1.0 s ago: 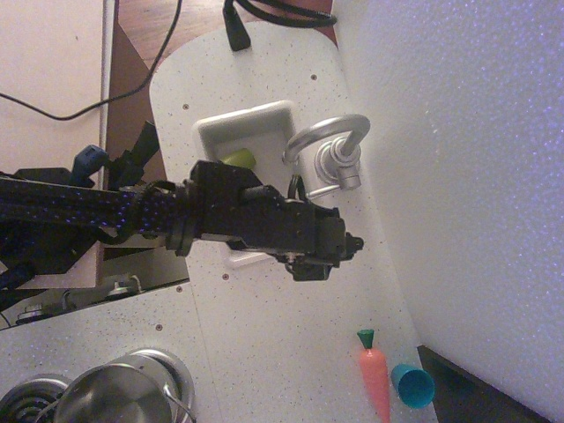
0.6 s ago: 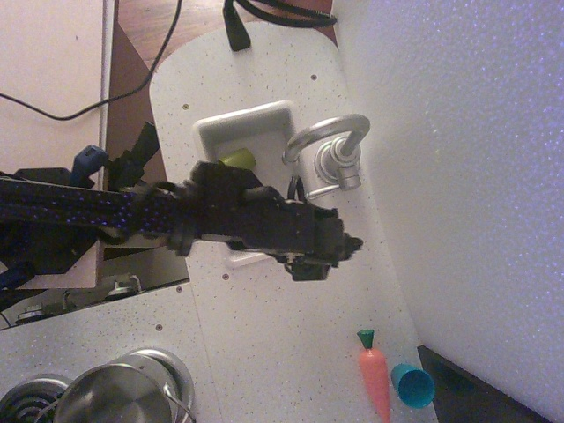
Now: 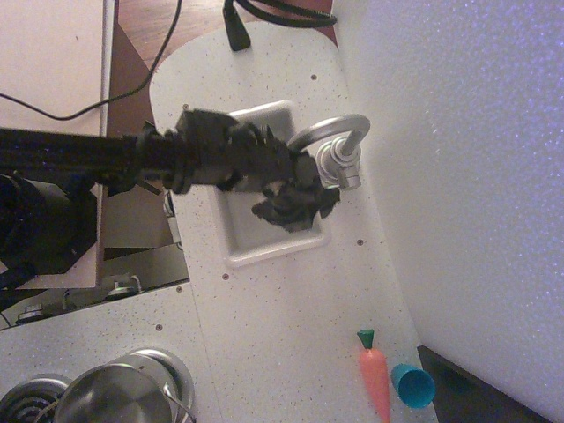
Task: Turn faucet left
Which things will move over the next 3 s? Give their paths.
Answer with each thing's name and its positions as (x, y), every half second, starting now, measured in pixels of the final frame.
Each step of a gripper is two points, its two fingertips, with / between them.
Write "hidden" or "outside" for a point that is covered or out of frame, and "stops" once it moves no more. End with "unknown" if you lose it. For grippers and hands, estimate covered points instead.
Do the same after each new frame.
silver faucet: (333, 153) (336, 149) (341, 134) stops
black robot gripper: (337, 193)/(325, 215) (317, 148)/(303, 170) (308, 90)/(299, 120) (303, 86)/(292, 114) (291, 62)/(283, 86) (274, 73)/(267, 95) (273, 72)/(266, 96)

